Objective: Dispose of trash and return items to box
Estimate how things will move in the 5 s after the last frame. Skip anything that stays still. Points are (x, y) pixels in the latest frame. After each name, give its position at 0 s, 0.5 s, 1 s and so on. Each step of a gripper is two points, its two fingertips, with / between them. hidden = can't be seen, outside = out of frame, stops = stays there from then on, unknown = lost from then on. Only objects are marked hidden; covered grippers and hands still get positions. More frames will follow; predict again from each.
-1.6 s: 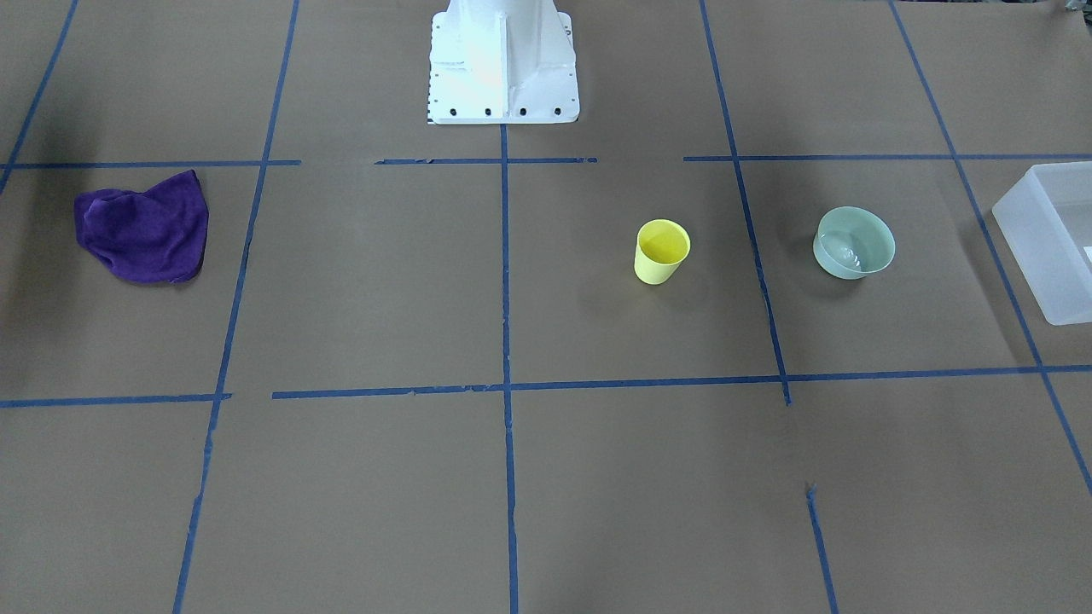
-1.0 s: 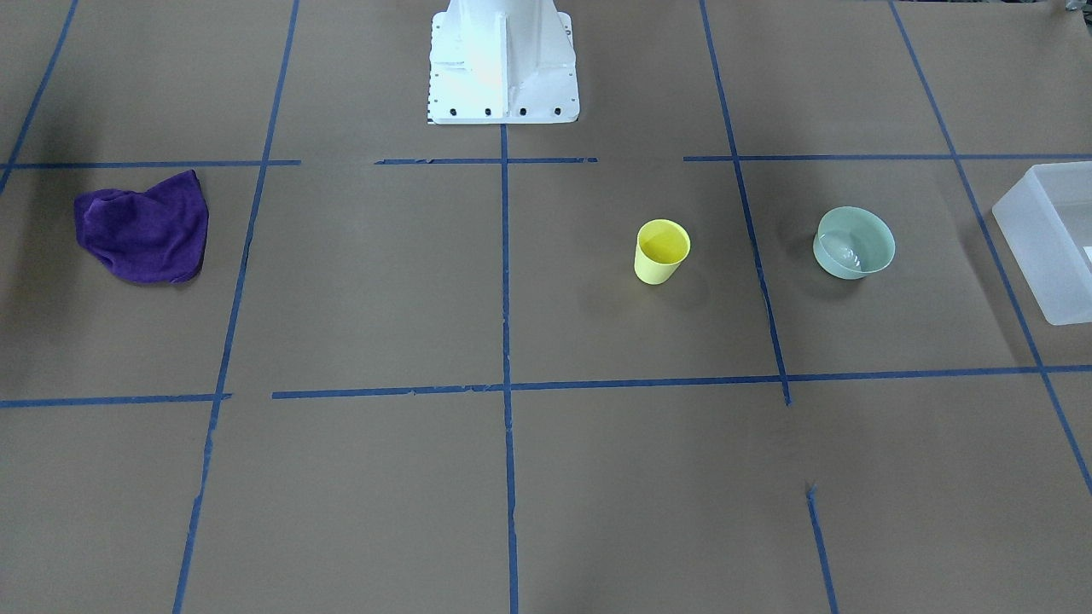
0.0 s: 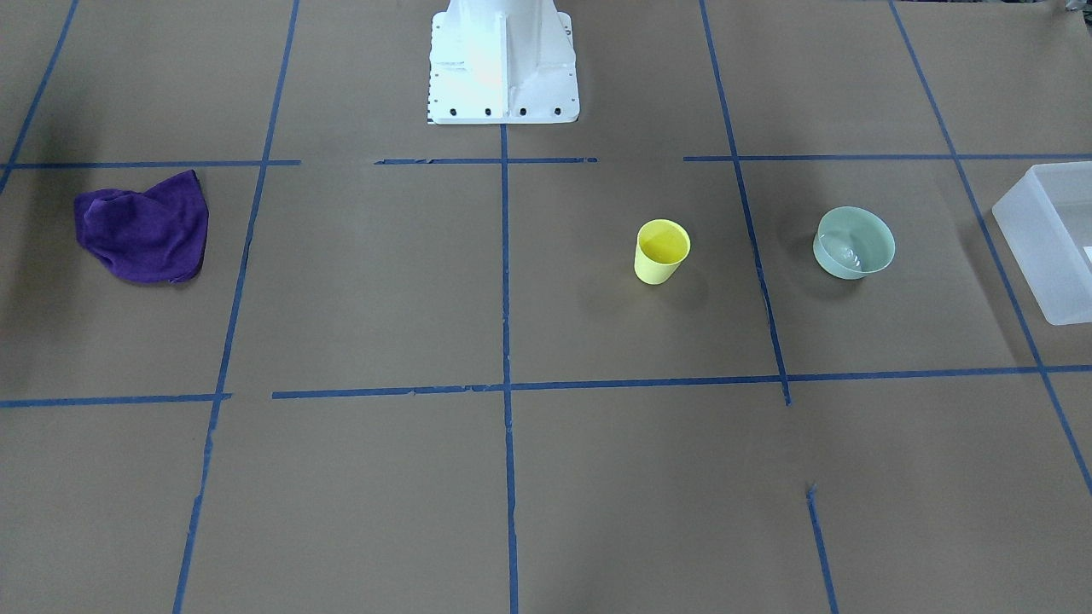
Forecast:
yellow cup: (662, 251) (662, 251) (662, 251) (662, 251) (662, 251) (662, 251) (662, 253) (677, 254) (755, 256) hidden hidden
robot's left gripper: outside (1057, 255)/(988, 234) (791, 237)/(738, 221) (718, 221)/(664, 213) (716, 235)/(664, 231) (720, 251)/(669, 249) (708, 261)/(668, 260) (678, 253)/(676, 253) (761, 255)/(759, 255) (977, 279)/(975, 279) outside
robot's right gripper: outside outside outside outside outside outside outside outside outside (75, 205)/(15, 225) (120, 201)/(63, 218)

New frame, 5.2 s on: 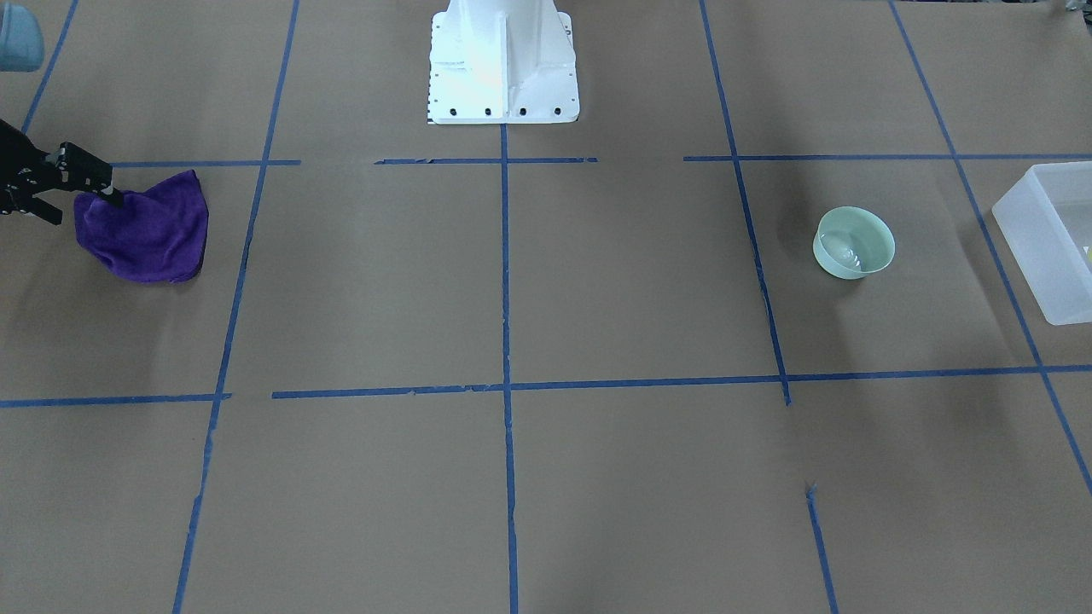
robot's left gripper: outside outside outside outside outside/(1086, 241) outside/(1083, 243) (988, 256)/(944, 245) (906, 246)/(861, 240) (898, 243)/(852, 238) (898, 240)/(851, 235) (864, 231)/(818, 228)
robot's right gripper: (123, 203)/(65, 219) (120, 206)/(63, 222) (121, 209)/(63, 223) (128, 211)/(72, 223) (135, 212)/(80, 222) (129, 214)/(100, 220) (102, 213)/(99, 213) outside outside outside outside

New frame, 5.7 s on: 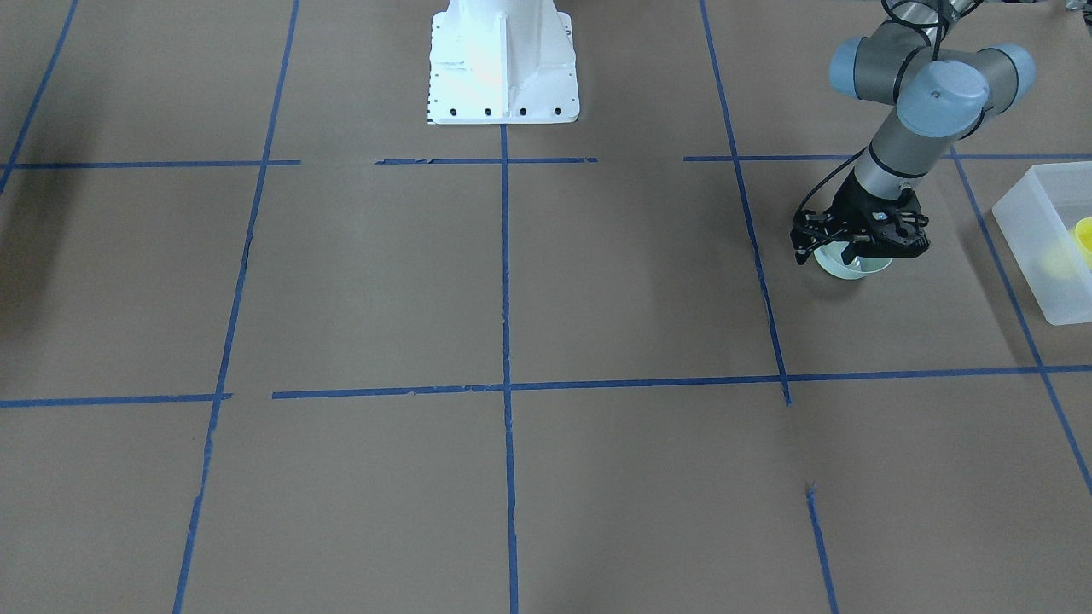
pale green bowl: (853, 242) (858, 256) (862, 266) hidden hidden hidden hidden hidden hidden hidden hidden
robot's left gripper: (842, 260)/(799, 260) (827, 267)/(812, 267) (849, 258)/(848, 258) (1035, 250)/(1033, 250) outside outside outside outside outside/(1074, 228) (991, 241)/(932, 221) (1042, 239)/(977, 217)

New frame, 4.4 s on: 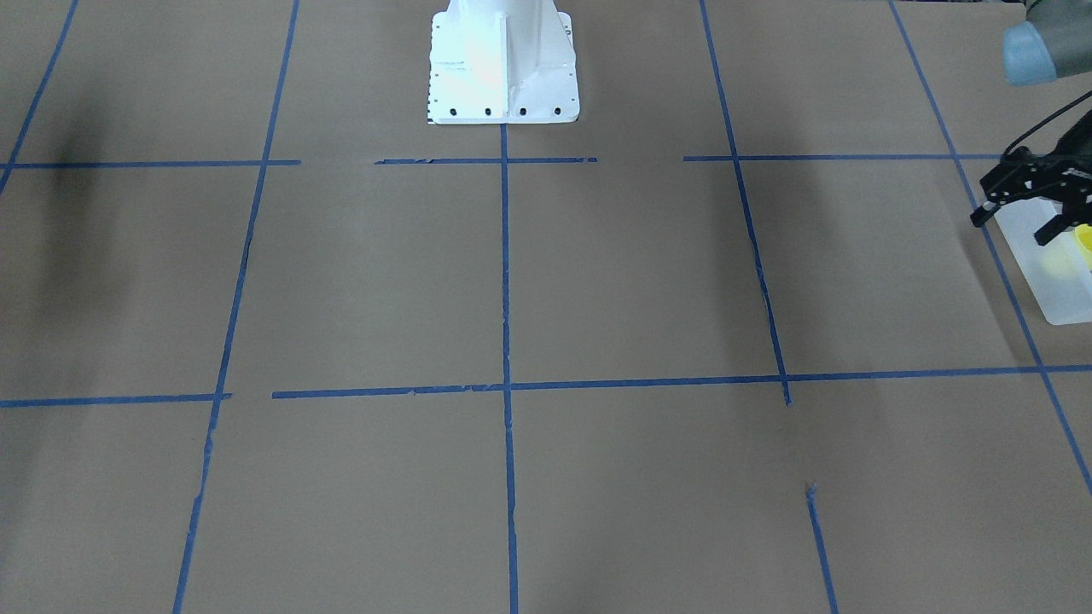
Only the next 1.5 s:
robot's left gripper: (1013, 241)/(954, 223) (1012, 241)/(950, 218) (1088, 222)/(1022, 204) outside/(1066, 194)

